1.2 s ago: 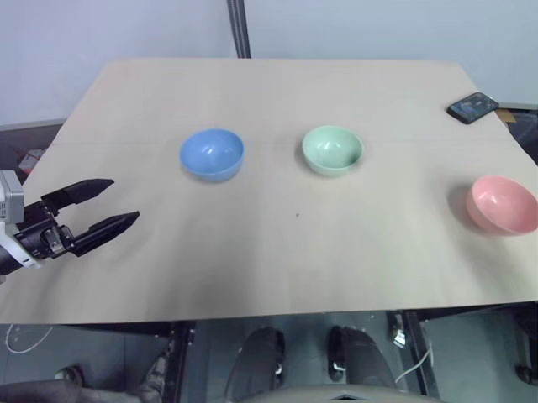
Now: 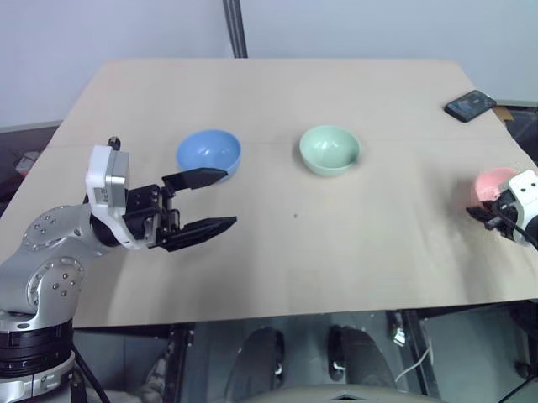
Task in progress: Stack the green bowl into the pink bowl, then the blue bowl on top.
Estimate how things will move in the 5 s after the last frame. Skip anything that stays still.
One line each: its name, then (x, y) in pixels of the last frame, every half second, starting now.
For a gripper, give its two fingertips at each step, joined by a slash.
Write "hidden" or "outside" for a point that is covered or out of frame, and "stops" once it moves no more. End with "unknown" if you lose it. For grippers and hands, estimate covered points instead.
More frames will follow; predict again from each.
pink bowl: (504, 198) (421, 205) (340, 212) stops
green bowl: (332, 150) (332, 150) (332, 150) (332, 150) (332, 150) (332, 150) (329, 147) (335, 173) (341, 199) (343, 209) (343, 209)
blue bowl: (212, 154) (212, 154) (212, 154) (212, 154) (212, 154) (212, 154) (212, 154) (212, 154) (212, 154) (214, 150) (218, 139)
left gripper: (228, 173)/(237, 219) (218, 173)/(233, 212) (214, 163)/(233, 198) (240, 118)/(257, 160) (284, 128)/(288, 160) (310, 146)/(307, 166) (311, 154)/(310, 167) (283, 148)/(288, 170) (254, 142)/(267, 173) (231, 148)/(245, 169) (234, 147)/(243, 162)
right gripper: (481, 201)/(466, 209) (402, 217)/(393, 228) (328, 224)/(322, 243) (361, 179)/(338, 218) (398, 174)/(367, 208) (430, 174)/(393, 206) (439, 173)/(400, 205) (429, 170)/(393, 204) (419, 167)/(385, 202) (405, 159)/(375, 198) (395, 158)/(368, 198)

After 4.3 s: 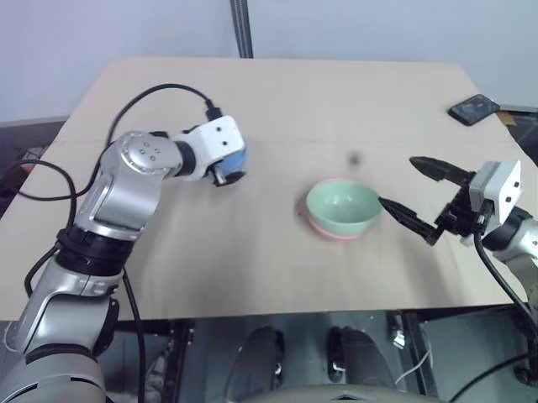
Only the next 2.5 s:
blue bowl: (212, 154) (216, 144) (221, 133) (310, 127) (339, 178) (339, 198)
left gripper: (230, 148)/(246, 172) (233, 147)/(244, 165) (236, 147)/(242, 158) (310, 163)/(311, 170) (317, 176)/(319, 200) (295, 151)/(307, 196)
right gripper: (409, 159)/(378, 197) (399, 158)/(371, 198) (388, 158)/(364, 199) (409, 170)/(381, 205) (427, 190)/(395, 224) (416, 195)/(388, 228)

